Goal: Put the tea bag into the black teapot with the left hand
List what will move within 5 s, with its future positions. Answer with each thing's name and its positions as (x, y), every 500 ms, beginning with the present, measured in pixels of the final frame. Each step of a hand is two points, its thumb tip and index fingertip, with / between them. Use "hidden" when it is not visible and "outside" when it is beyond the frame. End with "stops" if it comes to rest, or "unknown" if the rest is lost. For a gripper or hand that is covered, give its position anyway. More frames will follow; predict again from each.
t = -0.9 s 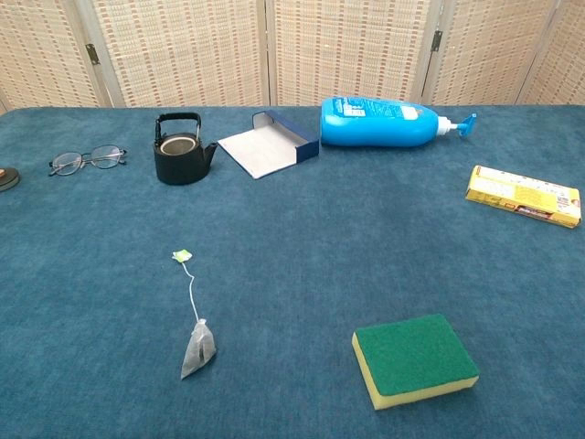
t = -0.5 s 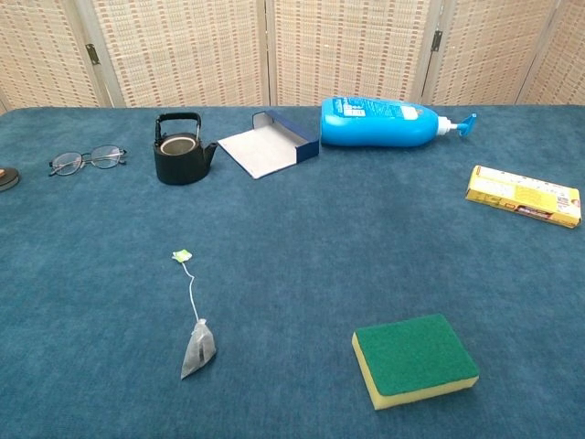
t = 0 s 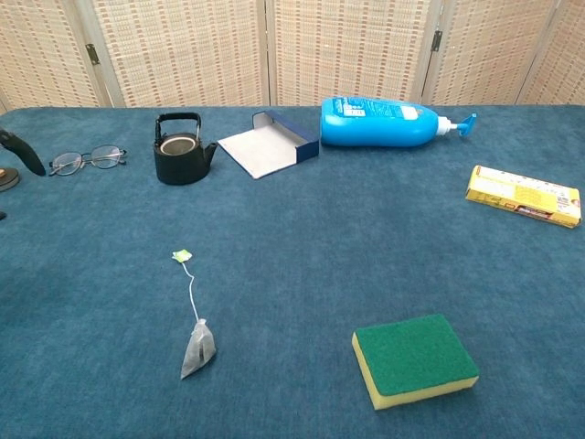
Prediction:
tea bag with string and tag: (198, 348) (198, 348) (198, 348) (198, 348) (198, 348) (198, 348) (198, 348) (198, 348) (194, 322) (172, 216) (202, 176)
left robot hand: (5, 215)/(43, 173) (106, 239)/(129, 213) (174, 258)/(187, 242) (181, 263)/(192, 250) (179, 261)/(187, 252) (185, 261)/(191, 254) (186, 260)/(188, 254) (177, 250)/(175, 245) (163, 206)/(159, 202) (154, 119)/(150, 113) (175, 67)/(171, 62)

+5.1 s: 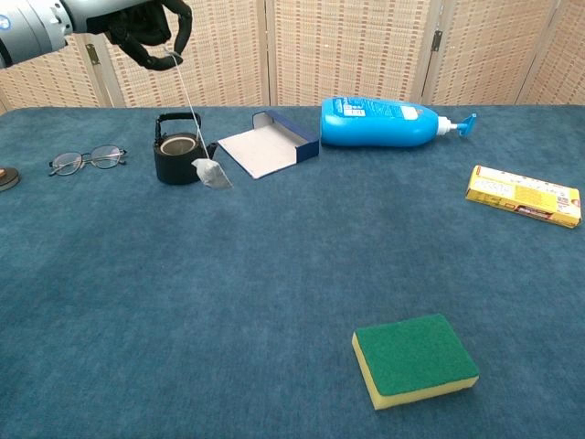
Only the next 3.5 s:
tea bag with string and tag: (211, 173) (196, 120) (185, 149) (195, 134) (171, 136) (180, 151) stops
left robot hand: (180, 59)/(176, 54) (181, 45)/(177, 39) (175, 47)/(171, 41) (168, 37)/(165, 32) (154, 44)/(151, 38) (174, 95)/(170, 90) (164, 108)/(201, 46) (98, 115)/(138, 40)

